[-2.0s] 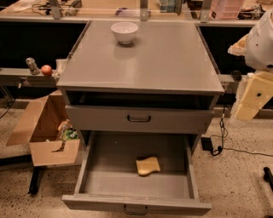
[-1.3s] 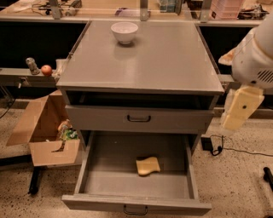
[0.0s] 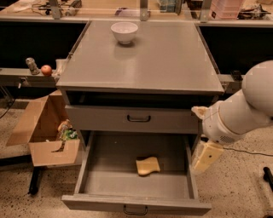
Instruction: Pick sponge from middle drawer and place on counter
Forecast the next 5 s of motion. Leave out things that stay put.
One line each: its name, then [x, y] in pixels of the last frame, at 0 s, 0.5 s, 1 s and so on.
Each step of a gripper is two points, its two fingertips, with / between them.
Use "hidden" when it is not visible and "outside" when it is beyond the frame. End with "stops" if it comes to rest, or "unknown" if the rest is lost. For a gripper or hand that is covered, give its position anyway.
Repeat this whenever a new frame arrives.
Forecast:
robot gripper with yellow fingers: [192, 109]/[196, 172] [183, 130]/[182, 187] [177, 141]/[173, 193] [171, 148]/[166, 194] [164, 149]/[160, 191] [162, 149]/[158, 190] [157, 148]/[154, 186] [156, 146]/[150, 183] [152, 152]/[147, 180] [150, 158]/[145, 177] [149, 160]/[146, 178]

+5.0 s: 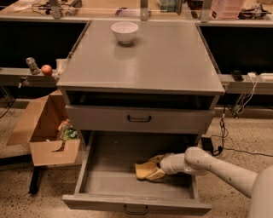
yellow sponge: [147, 170] [150, 171] [152, 172] [156, 173] [162, 174] [165, 167] [171, 145] [183, 118] [183, 111] [181, 83] [178, 67]
robot gripper with yellow fingers: [149, 160]/[146, 178] [151, 160]/[150, 179] [154, 160]/[154, 180] [157, 161]/[159, 182] [162, 161]/[166, 186] [165, 153]/[169, 179] [172, 130]/[175, 156] [184, 104]/[186, 130] [184, 97]/[184, 123] [185, 70]/[181, 95] [182, 56]/[176, 78]

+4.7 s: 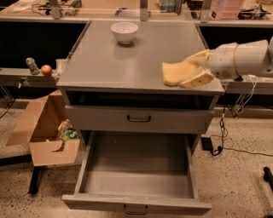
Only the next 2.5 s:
yellow sponge: [181, 74] [176, 64] [173, 59] [172, 55] [174, 52] [175, 51]
robot gripper with yellow fingers: [185, 60]/[180, 86] [181, 54]/[173, 75] [178, 50]/[169, 68] [178, 47]/[169, 63] [181, 43]/[170, 60] [183, 41]/[170, 59]

